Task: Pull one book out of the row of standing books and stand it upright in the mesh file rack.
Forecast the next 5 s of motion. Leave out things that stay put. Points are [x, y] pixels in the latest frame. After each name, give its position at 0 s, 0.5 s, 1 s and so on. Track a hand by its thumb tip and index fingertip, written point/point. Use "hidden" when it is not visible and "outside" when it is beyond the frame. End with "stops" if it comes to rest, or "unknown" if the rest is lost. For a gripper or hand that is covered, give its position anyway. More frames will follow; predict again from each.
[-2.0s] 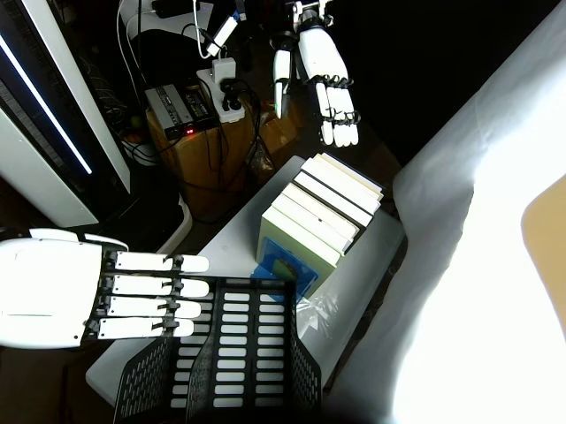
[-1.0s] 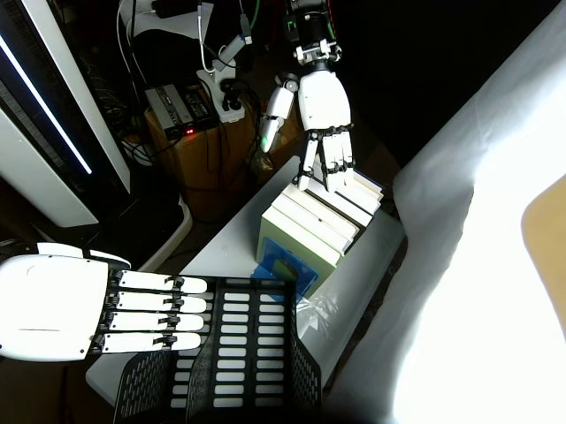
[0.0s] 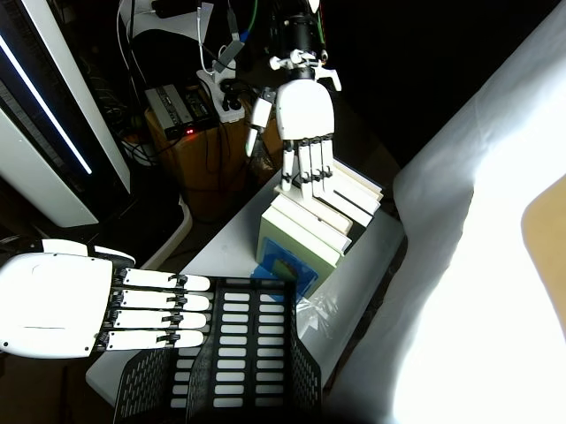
beige hardcover book: [310, 221] [295, 213] [284, 208] [281, 205] stops
left robot hand: [135, 261]/[210, 283] [131, 266]/[206, 290] [129, 269]/[203, 294] [128, 269]/[202, 295] [141, 259]/[211, 276] [173, 233]/[235, 229] [206, 207]/[259, 182] [222, 196]/[274, 168] [234, 189]/[287, 162] [244, 184]/[298, 157] [249, 184]/[300, 155]
right robot hand: [249, 156]/[286, 190] [232, 140]/[264, 178] [221, 131]/[247, 171] [217, 124]/[244, 166] [234, 113]/[267, 150] [272, 98]/[319, 123] [311, 83]/[372, 95] [322, 78]/[386, 85] [328, 76]/[391, 80] [333, 73]/[396, 75] [338, 66]/[400, 68]

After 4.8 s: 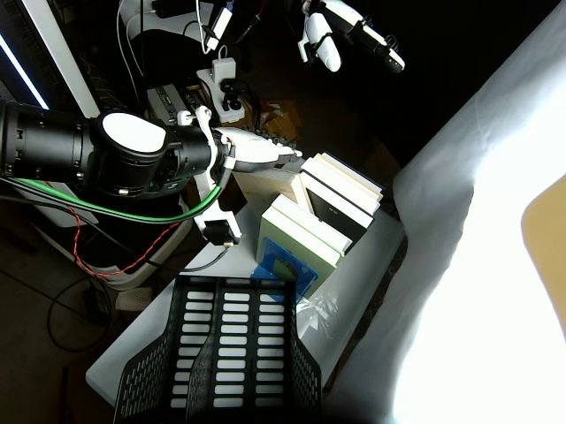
beige hardcover book: [279, 204] [279, 204] [279, 204] [279, 204] [279, 204] [276, 206] [276, 205] [267, 196] [274, 194] [285, 191] [291, 181]
left robot hand: [248, 185]/[299, 156] [250, 183]/[301, 152] [253, 184]/[302, 154] [253, 188]/[302, 159] [254, 191]/[301, 163] [257, 193]/[285, 178] [257, 193]/[285, 178] [249, 182]/[278, 166] [252, 177]/[281, 162] [257, 176]/[294, 159] [263, 173]/[304, 156]
right robot hand: [336, 70]/[399, 71] [341, 59]/[401, 64] [344, 41]/[405, 52] [344, 39]/[405, 49] [344, 37]/[405, 47] [347, 31]/[408, 40] [346, 29]/[407, 38] [342, 28]/[404, 39] [342, 29]/[404, 39] [343, 27]/[409, 40] [340, 35]/[408, 49]

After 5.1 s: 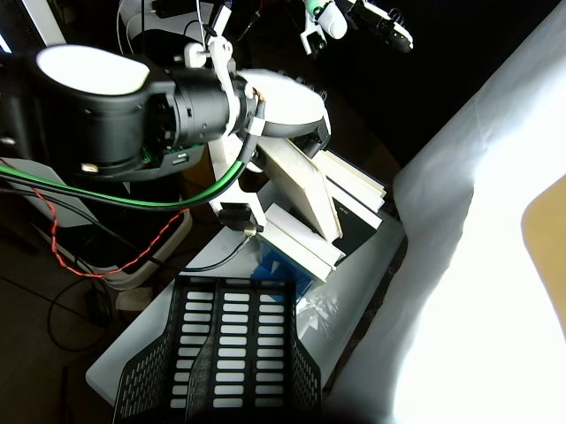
beige hardcover book: [293, 179] [307, 161] [321, 143] [335, 125] [320, 139] [267, 207] [249, 252] [256, 277] [261, 280] [264, 269] [261, 285]
left robot hand: [264, 172]/[306, 155] [270, 150]/[317, 126] [276, 127]/[327, 96] [285, 108]/[341, 70] [262, 117]/[347, 75] [207, 187]/[292, 168] [194, 231]/[268, 223] [210, 255]/[269, 245] [223, 264]/[272, 250] [232, 262]/[278, 245] [229, 272]/[274, 260]
right robot hand: [340, 37]/[408, 50] [340, 37]/[407, 50] [340, 37]/[407, 50] [340, 37]/[407, 50] [337, 39]/[406, 54] [335, 42]/[404, 59] [332, 45]/[402, 63] [330, 47]/[400, 67] [327, 49]/[399, 70] stops

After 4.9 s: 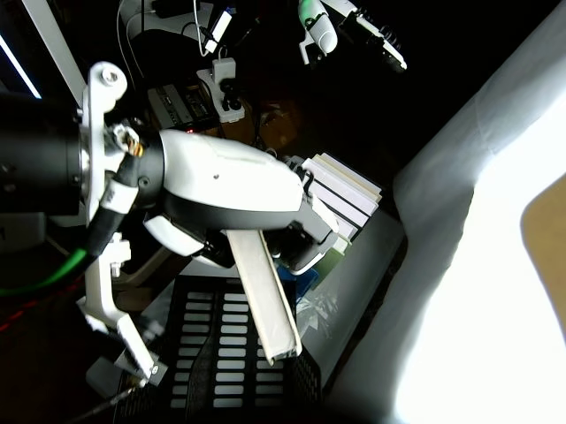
beige hardcover book: [259, 279] [266, 307] [264, 324] [262, 339] [261, 350] [258, 356] [253, 360] [254, 361] [253, 348] [249, 319] [248, 311]
left robot hand: [227, 267]/[272, 254] [237, 292]/[282, 280] [237, 308]/[282, 306] [236, 324]/[283, 325] [236, 336]/[283, 340] [238, 340]/[283, 350] [235, 347]/[279, 358] [233, 353]/[284, 362] [233, 355]/[301, 357] [232, 354]/[329, 343] [225, 352]/[336, 337]

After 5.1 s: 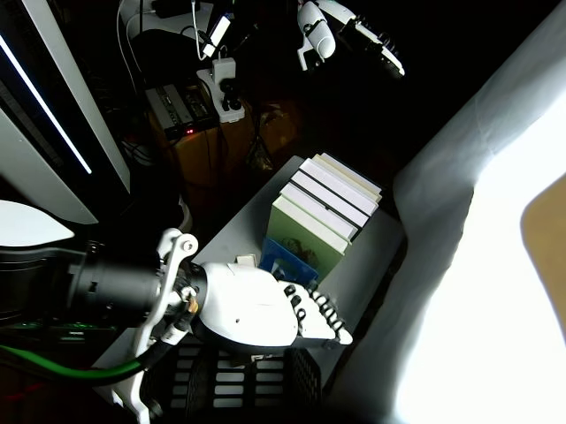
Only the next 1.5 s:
beige hardcover book: [248, 311] [266, 311] stops
left robot hand: [223, 352]/[336, 337] [188, 327]/[279, 324] [185, 255]/[286, 242] [179, 207]/[287, 201]
right robot hand: [326, 57]/[400, 77] [326, 58]/[399, 77] [321, 63]/[392, 84] [313, 69]/[385, 91]

